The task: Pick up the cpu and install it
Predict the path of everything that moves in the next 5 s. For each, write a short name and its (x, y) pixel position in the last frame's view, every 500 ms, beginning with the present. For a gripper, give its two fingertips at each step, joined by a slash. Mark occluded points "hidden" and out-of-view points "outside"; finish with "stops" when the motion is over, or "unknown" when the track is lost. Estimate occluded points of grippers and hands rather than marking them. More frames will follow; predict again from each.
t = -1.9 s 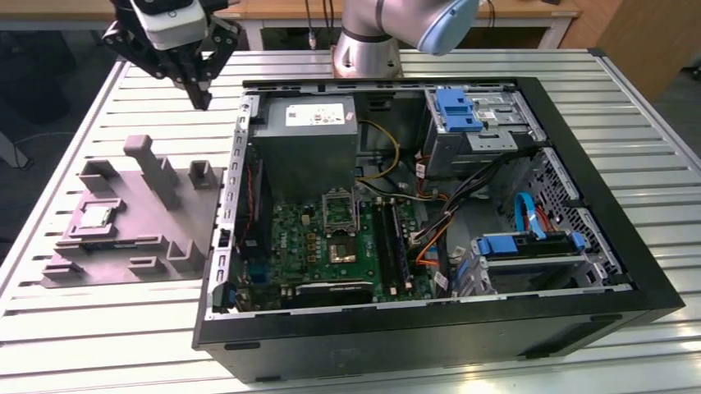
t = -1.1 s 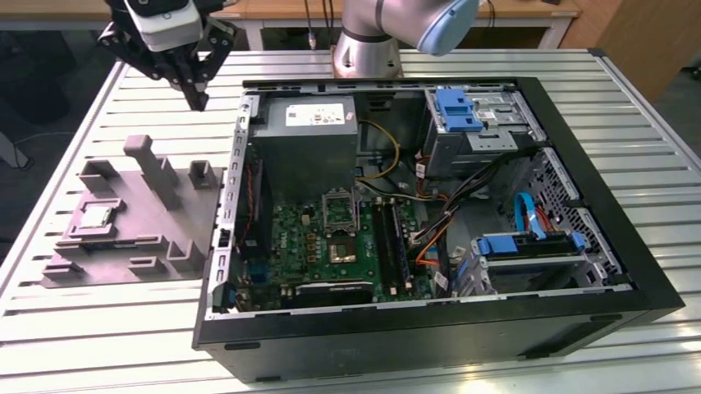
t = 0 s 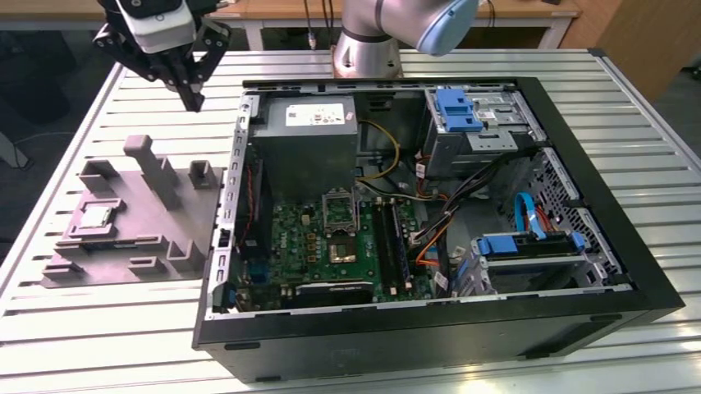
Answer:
gripper: (198, 112)/(198, 112) (196, 113)/(196, 113) (195, 113)/(194, 113) (193, 114)/(193, 114) (192, 114)/(192, 114) (191, 115)/(191, 115) (191, 116)/(191, 116) (190, 116)/(190, 116) (187, 116)/(187, 116) (182, 116)/(182, 116) (176, 117)/(176, 117)

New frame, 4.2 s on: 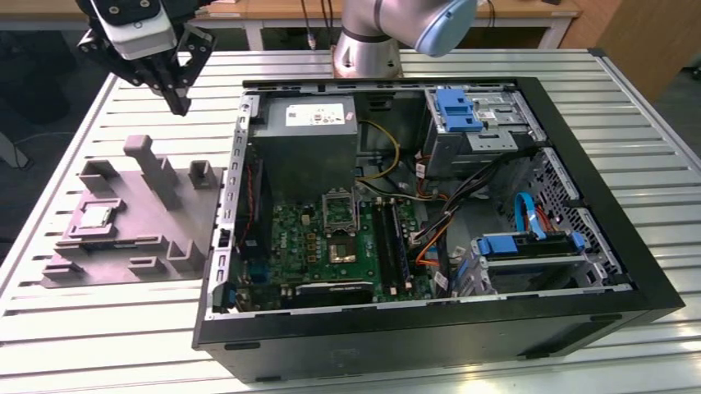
gripper: (185, 116)/(185, 116) (180, 117)/(179, 117) (174, 117)/(173, 117) (170, 118)/(170, 118) (167, 118)/(166, 118) (164, 118)/(163, 118) stops

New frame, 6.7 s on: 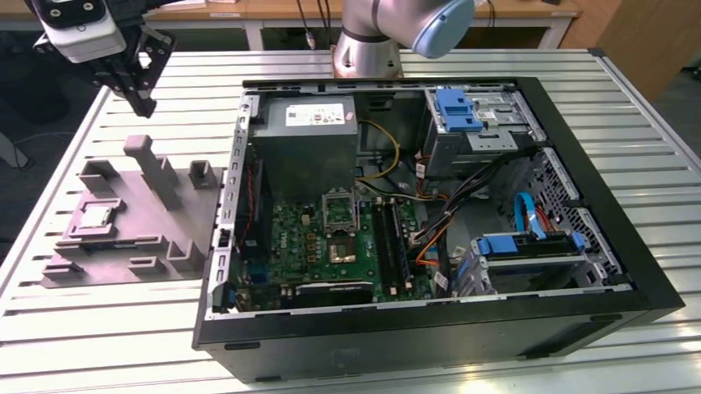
gripper: (150, 119)/(149, 119) (147, 119)/(147, 119) (144, 119)/(144, 119) (139, 119)/(138, 119) (135, 120)/(135, 120) (133, 120)/(133, 120) stops

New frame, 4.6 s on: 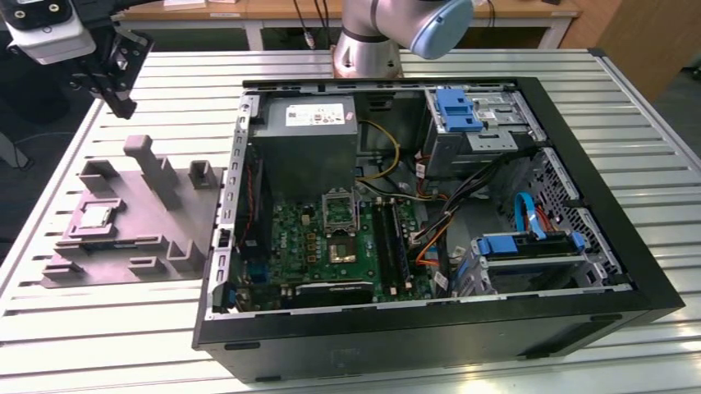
gripper: (130, 120)/(129, 120) (129, 121)/(128, 121) (127, 121)/(127, 121) (123, 121)/(123, 121) (119, 121)/(119, 121) (117, 122)/(117, 122) stops

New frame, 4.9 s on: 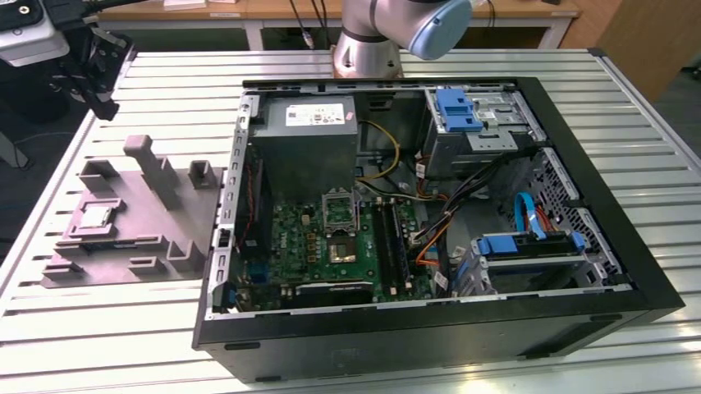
gripper: (112, 122)/(112, 122) (111, 122)/(110, 122) (106, 123)/(106, 123) (98, 123)/(97, 123) (90, 124)/(90, 124) (87, 124)/(87, 124) (87, 124)/(86, 124) (86, 124)/(86, 124) (84, 124)/(84, 124) stops

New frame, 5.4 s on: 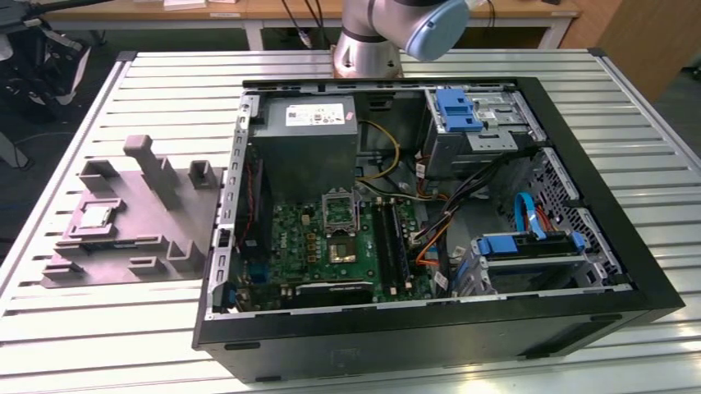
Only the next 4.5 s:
gripper: (76, 126)/(75, 126) (70, 127)/(70, 127) (65, 128)/(64, 128) (58, 129)/(57, 129) (52, 130)/(51, 130) (48, 130)/(47, 130) (45, 131)/(45, 131) stops

